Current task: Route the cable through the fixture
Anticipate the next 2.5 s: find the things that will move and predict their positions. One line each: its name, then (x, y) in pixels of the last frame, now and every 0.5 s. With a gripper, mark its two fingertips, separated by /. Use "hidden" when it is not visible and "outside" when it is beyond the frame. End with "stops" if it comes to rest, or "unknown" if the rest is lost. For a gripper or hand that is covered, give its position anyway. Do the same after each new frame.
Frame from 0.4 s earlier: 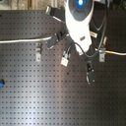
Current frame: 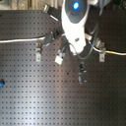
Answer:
robot's right gripper: (71, 34)/(71, 33) (68, 37)/(68, 36) (64, 36)/(64, 34) (65, 36)/(65, 35) stops

